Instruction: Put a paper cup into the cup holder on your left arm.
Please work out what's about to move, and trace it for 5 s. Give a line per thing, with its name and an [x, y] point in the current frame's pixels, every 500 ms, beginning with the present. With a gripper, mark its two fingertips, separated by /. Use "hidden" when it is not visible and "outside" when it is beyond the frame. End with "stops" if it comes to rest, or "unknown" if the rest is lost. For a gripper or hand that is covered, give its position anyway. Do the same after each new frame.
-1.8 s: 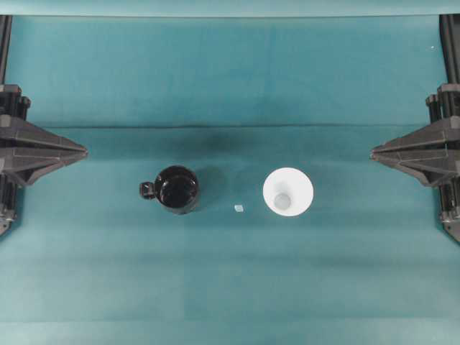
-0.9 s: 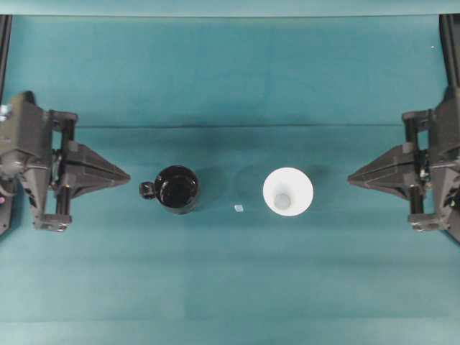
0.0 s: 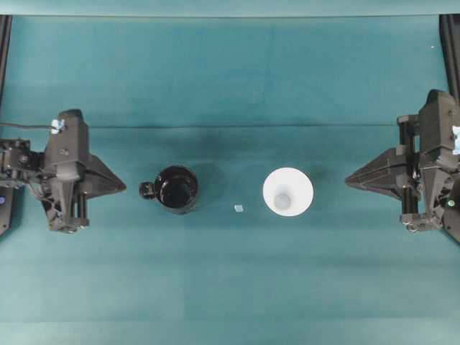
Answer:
black cup holder with handle: [175, 190] [175, 190] [175, 190] [175, 190] [175, 190] [176, 189] [177, 189] [196, 187] [225, 185] [230, 187] [231, 188]
robot's left gripper: [125, 185]/[125, 187] [131, 185]/[131, 187] [129, 174]/[131, 197] [139, 167]/[142, 208] [151, 171]/[154, 212] [150, 172]/[153, 208] [154, 182]/[155, 195] [173, 178]/[174, 191] [206, 177]/[207, 190] [208, 180]/[208, 193] [213, 180]/[214, 194]

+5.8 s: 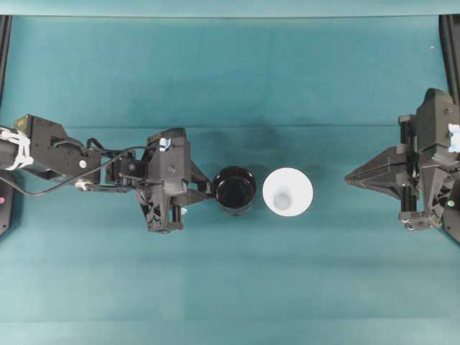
white paper cup: [288, 192] [288, 192] [288, 192] [288, 192] [288, 192] [288, 192] [288, 192] [288, 192] [291, 191] [287, 179] [254, 170]
robot's left gripper: [210, 183]/[211, 197] [213, 183]/[213, 196] [211, 168]/[213, 207] [203, 168]/[204, 208] [182, 169]/[183, 211] [176, 170]/[178, 211] stops
robot's right gripper: [354, 181]/[354, 181] [354, 182]/[354, 181] [354, 182]/[354, 181] [352, 185]/[352, 179] [303, 194]/[314, 150] [288, 197]/[300, 156] [288, 190]/[302, 151] [291, 182]/[296, 167] [295, 177]/[295, 177] [309, 155]/[309, 155] [260, 149]/[260, 149]

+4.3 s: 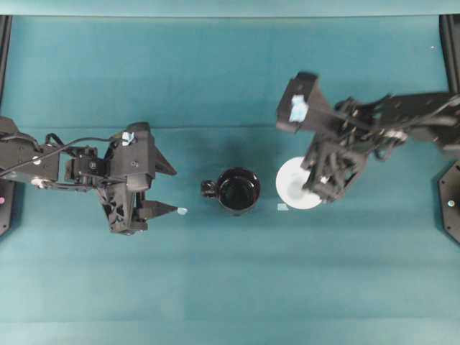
white paper cup: [301, 183] [265, 171] [243, 173] [244, 181] [244, 184] [242, 185] [239, 185] [239, 184] stops
robot's right gripper: [307, 166]/[307, 166] [280, 146]/[280, 146] [249, 153]/[249, 153] [252, 164]/[252, 164] [249, 165]/[249, 165] [248, 166]/[248, 166] [249, 171]/[251, 167] [239, 191]/[258, 153] [238, 191]/[257, 153] [236, 200]/[252, 159] [264, 196]/[275, 149]

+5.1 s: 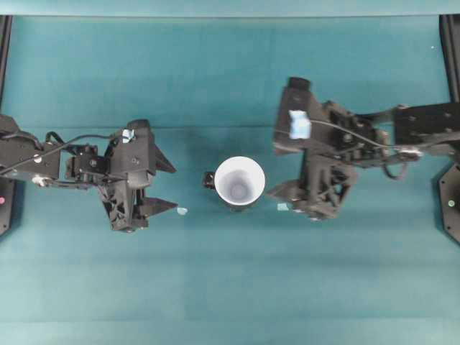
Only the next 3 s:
robot's right gripper: [272, 197]/[282, 150] [292, 200]/[298, 152] [295, 201]/[301, 154] stops

